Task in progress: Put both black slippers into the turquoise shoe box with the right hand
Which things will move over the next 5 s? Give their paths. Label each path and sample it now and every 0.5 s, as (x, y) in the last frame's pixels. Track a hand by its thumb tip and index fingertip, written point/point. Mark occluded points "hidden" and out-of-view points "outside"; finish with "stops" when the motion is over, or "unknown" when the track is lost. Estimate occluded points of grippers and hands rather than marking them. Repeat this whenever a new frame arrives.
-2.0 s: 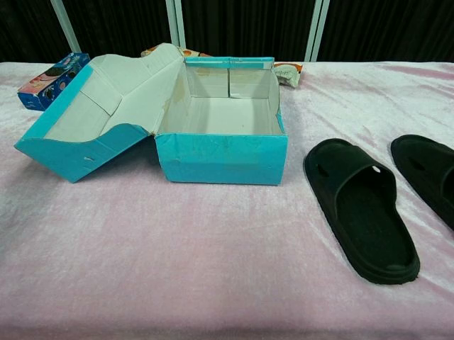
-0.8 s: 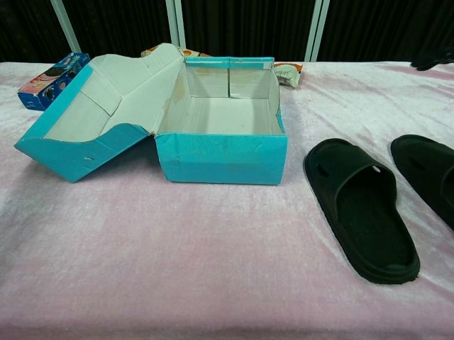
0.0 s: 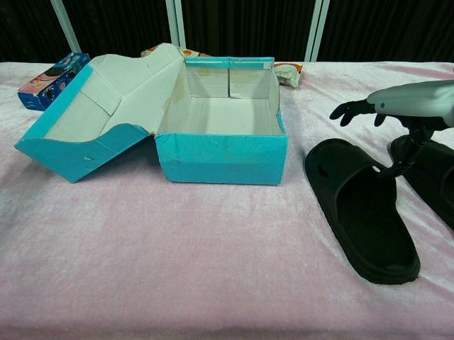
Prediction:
black slipper: (361, 209) (366, 208) (380, 210) (390, 155) (353, 102) (279, 84) (240, 58) (233, 49) (233, 57) (241, 90) (252, 100)
right robot hand: (377, 175)/(331, 118) (387, 186)/(353, 128) (383, 172)/(356, 141) (405, 116)/(371, 80) (382, 62)/(355, 26) (310, 48)/(289, 16) (270, 26)/(252, 0) (260, 19)/(244, 0) (256, 32)/(242, 5) (261, 67)/(247, 32) (271, 78)/(258, 41)

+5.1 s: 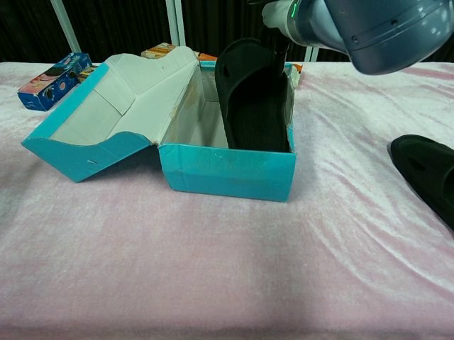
black slipper: (254, 101) (263, 106) (263, 106) (263, 106) (262, 110) (260, 121) (260, 126) stops
right robot hand: (273, 80)/(260, 42) (277, 84)/(258, 32) (282, 57)/(259, 14) (279, 30)/(253, 17) (271, 49)/(249, 36) (265, 74)/(244, 61) (266, 83)/(242, 60) (322, 82)/(287, 32) (411, 105)/(366, 42) (447, 159)/(407, 101) (453, 178)/(417, 123)

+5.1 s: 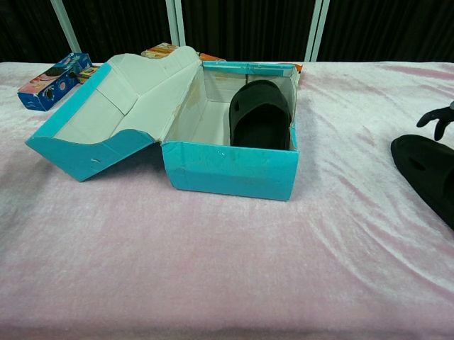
black slipper: (260, 125) (260, 125) (260, 125) (260, 125) (260, 125) (260, 125) (260, 126) (266, 139) (275, 150) stops
black slipper: (448, 194) (449, 191) (452, 163) (407, 99) (306, 73) (241, 62) (222, 75) (216, 99) (224, 118) (247, 120) (236, 123)
turquoise shoe box: (177, 124) (177, 124) (177, 124) (177, 124) (177, 124) (177, 124) (177, 124) (179, 134) (183, 144) stops
right robot hand: (453, 181)/(418, 125) (453, 174)/(430, 137) (453, 146)/(443, 112) (421, 77)/(409, 39) (336, 52)/(316, 15) (273, 45)/(258, 12) (255, 59)/(243, 27) (249, 80)/(238, 51) (255, 98)/(239, 57) (275, 101)/(248, 46) (289, 112)/(252, 50)

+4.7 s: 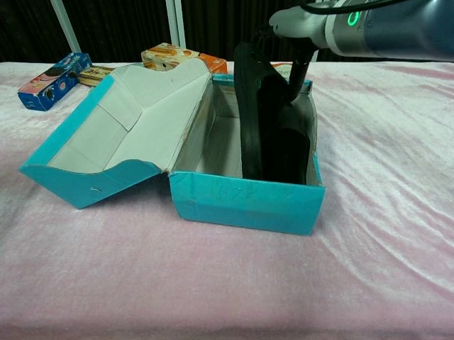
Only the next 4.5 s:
black slipper: (277, 152) (277, 152) (277, 152) (277, 152) (277, 152) (282, 158) (289, 166) (298, 174) (305, 179) (307, 181)
black slipper: (260, 118) (220, 126) (220, 126) (220, 126) (220, 127) (224, 134) (230, 144) (237, 153) (244, 158) (245, 160)
turquoise shoe box: (185, 147) (184, 147) (184, 147) (184, 147) (184, 147) (188, 150) (190, 157) (197, 164) (205, 166) (207, 166)
right robot hand: (286, 101)/(253, 41) (291, 119)/(252, 55) (306, 57)/(248, 25) (275, 55)/(220, 27) (237, 61)/(195, 39) (229, 76)/(193, 59) (230, 96)/(195, 81) (236, 109)/(201, 96) (250, 110)/(210, 85) (275, 87)/(232, 45)

